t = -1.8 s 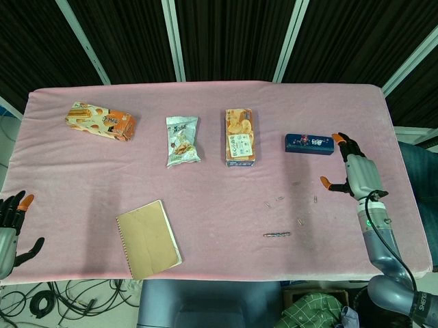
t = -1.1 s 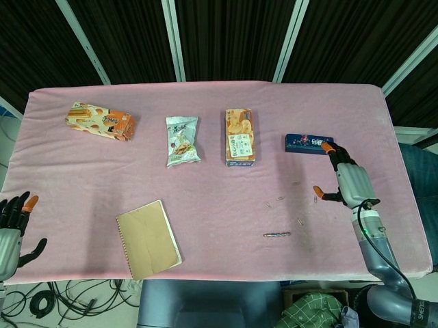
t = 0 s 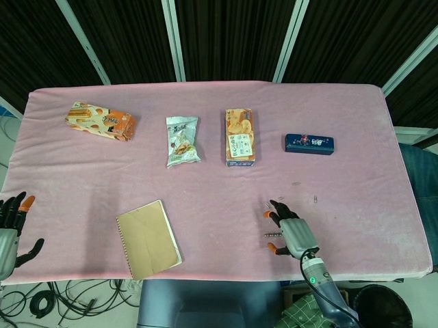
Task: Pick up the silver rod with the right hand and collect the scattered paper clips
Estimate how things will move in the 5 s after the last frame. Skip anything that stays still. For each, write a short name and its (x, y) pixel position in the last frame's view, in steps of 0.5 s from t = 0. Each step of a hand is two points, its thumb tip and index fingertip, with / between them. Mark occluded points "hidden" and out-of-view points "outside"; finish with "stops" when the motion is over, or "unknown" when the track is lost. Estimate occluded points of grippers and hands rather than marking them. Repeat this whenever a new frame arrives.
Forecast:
right robot hand: (268, 243)/(264, 216) (270, 242)/(269, 226) (268, 241)/(268, 229) (268, 239)/(267, 231) (267, 238)/(267, 232) stops

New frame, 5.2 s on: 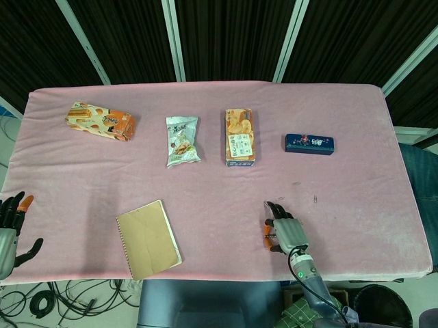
silver rod: (277, 235) (277, 228) (270, 213) (264, 200) (260, 196) (257, 201) (258, 202) (262, 201) (274, 194) (276, 195) (280, 190)
metal paper clip: (268, 205) (268, 205) (268, 205) (268, 205) (268, 205) (265, 206) (265, 206) (269, 205) (280, 199) hidden hidden
right robot hand: (266, 238)/(266, 234) (265, 229)/(265, 226) (259, 212)/(259, 209) (254, 197)/(255, 193) (251, 192)/(251, 188) (248, 196)/(249, 193) (249, 197)/(250, 194) (253, 197)/(254, 193) (265, 190)/(265, 186) (267, 191)/(268, 187) (273, 186)/(273, 183)

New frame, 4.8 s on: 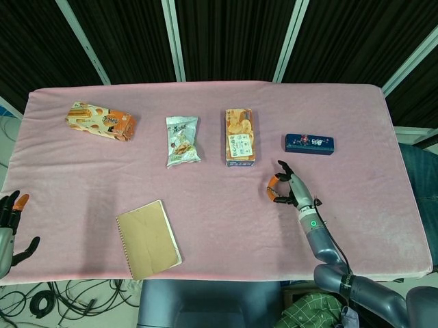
silver rod: (276, 194) (285, 186) (293, 178) (293, 179) (293, 180) (296, 185) (303, 191) (309, 192) (313, 191) (312, 192) (309, 193)
right robot hand: (268, 190)/(269, 187) (277, 181)/(279, 178) (286, 174)/(287, 170) (286, 175)/(287, 171) (285, 176)/(287, 172) (288, 181)/(289, 177) (295, 187)/(296, 183) (302, 187)/(303, 184) (306, 186)/(307, 183) (305, 188)/(307, 184) (302, 189)/(303, 185)

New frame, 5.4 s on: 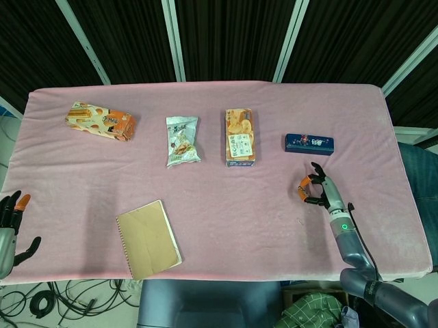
silver rod: (306, 193) (308, 191) (294, 200) (291, 213) (294, 216) (294, 217) (294, 216) (293, 214) (289, 212) (280, 207) (272, 207)
right robot hand: (299, 189)/(300, 186) (300, 187)/(302, 183) (285, 195)/(285, 192) (281, 208)/(283, 205) (285, 211)/(285, 208) (286, 213)/(287, 208) (286, 212)/(287, 208) (285, 210)/(286, 207) (280, 207)/(281, 204) (270, 203)/(272, 200) (262, 203)/(262, 200)

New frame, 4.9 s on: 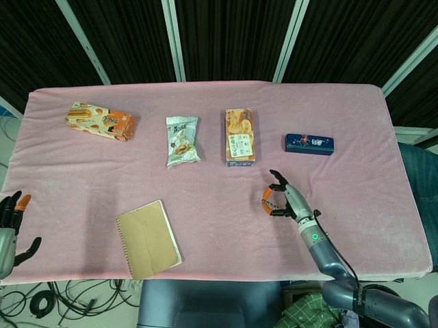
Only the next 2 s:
silver rod: (272, 206) (268, 210) (264, 209) stops
right robot hand: (263, 202)/(264, 198) (257, 208)/(258, 205) (255, 215)/(249, 195) (261, 208)/(258, 175) (323, 213)/(326, 172)

